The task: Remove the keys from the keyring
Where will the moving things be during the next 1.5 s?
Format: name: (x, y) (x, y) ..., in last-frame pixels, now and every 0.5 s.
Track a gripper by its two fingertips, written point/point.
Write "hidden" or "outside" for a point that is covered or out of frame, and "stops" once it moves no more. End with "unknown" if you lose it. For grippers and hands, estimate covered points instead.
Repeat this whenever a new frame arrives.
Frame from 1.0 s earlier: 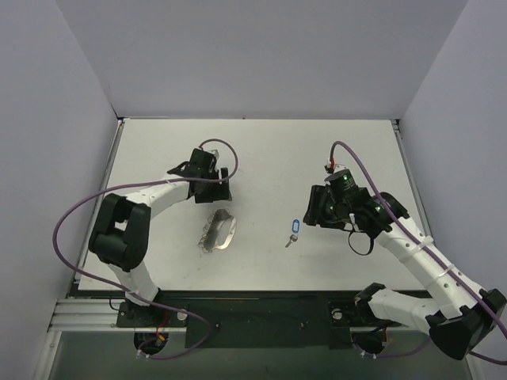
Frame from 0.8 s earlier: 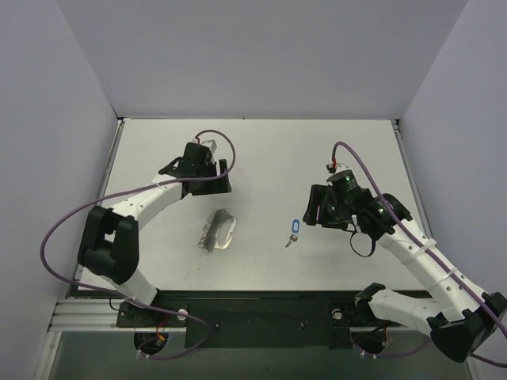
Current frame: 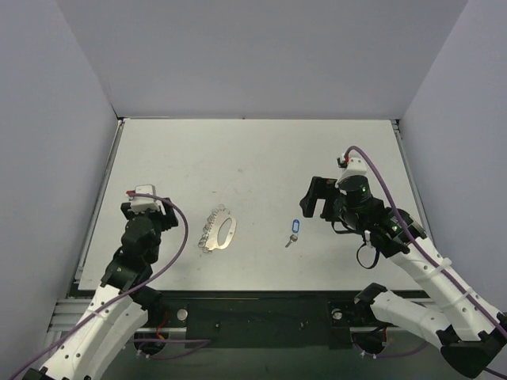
robot's left gripper: (146, 204)/(169, 202) (131, 211)/(157, 204) (136, 207)/(160, 201) (148, 199)/(173, 196)
robot's right gripper: (302, 203)/(332, 204) (302, 221)/(332, 219) (313, 242)/(340, 243) (321, 243)/(346, 245)

